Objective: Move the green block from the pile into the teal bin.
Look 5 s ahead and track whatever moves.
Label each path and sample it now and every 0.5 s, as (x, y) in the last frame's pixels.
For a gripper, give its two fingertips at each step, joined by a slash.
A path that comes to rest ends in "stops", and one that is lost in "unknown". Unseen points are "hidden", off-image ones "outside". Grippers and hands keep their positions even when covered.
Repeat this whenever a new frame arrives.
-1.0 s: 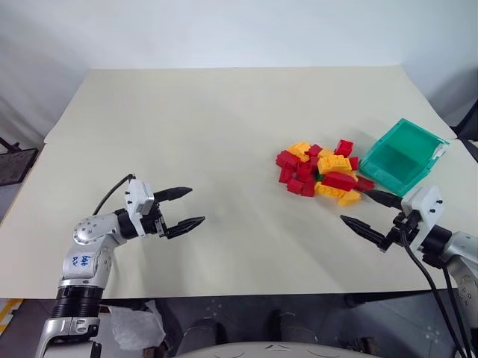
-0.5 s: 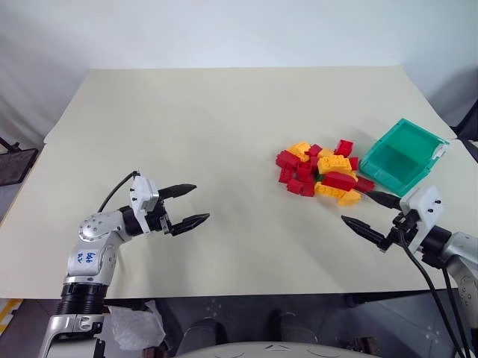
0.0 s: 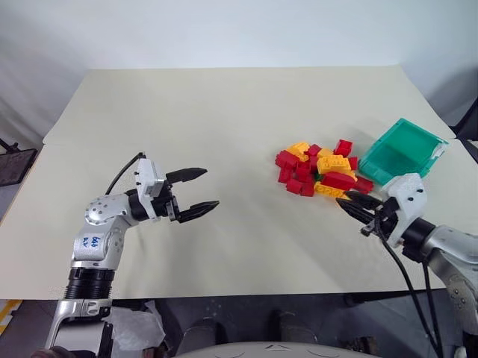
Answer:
green block: (323, 174) (322, 173) (320, 172) (320, 171) (320, 171) (320, 171) (317, 171) (315, 171) (314, 169) (331, 150) (396, 126)
long yellow block: (334, 164) (332, 163) (323, 152) (316, 145) (316, 145) (316, 145) (312, 144) stops
long red block: (338, 181) hidden (347, 187) (363, 196) (363, 196) (363, 196) (360, 196) (358, 195) (357, 193) (358, 194) (361, 195)
left gripper: (208, 171)/(220, 202) (218, 169)/(227, 200) (219, 167)/(228, 198) (220, 167)/(230, 198) (220, 169)/(231, 200) (222, 167)/(231, 199) (218, 168)/(229, 200) (216, 170)/(228, 201) (216, 169)/(229, 201) (220, 164)/(233, 196) (244, 139)/(255, 176)
right gripper: (345, 192)/(335, 199) (310, 171)/(309, 174) (321, 164)/(320, 167) (331, 165)/(329, 168) (322, 178)/(319, 181) (324, 161)/(316, 176) (321, 155)/(314, 180) (315, 159)/(305, 185) (315, 160)/(304, 182) (334, 142)/(325, 159) (395, 119)/(386, 133)

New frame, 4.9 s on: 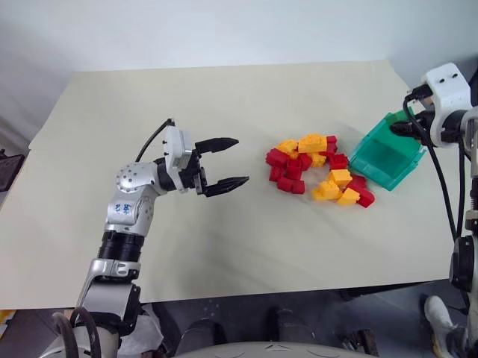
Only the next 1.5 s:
green block: (399, 120) (383, 151) (378, 158) (378, 158)
left gripper: (239, 141)/(249, 178) (264, 131)/(276, 166) (255, 138)/(267, 168) (196, 169)/(209, 193)
right gripper: (398, 114)/(389, 128) (382, 140)/(372, 151) (388, 126)/(364, 148) (337, 154)/(329, 185)

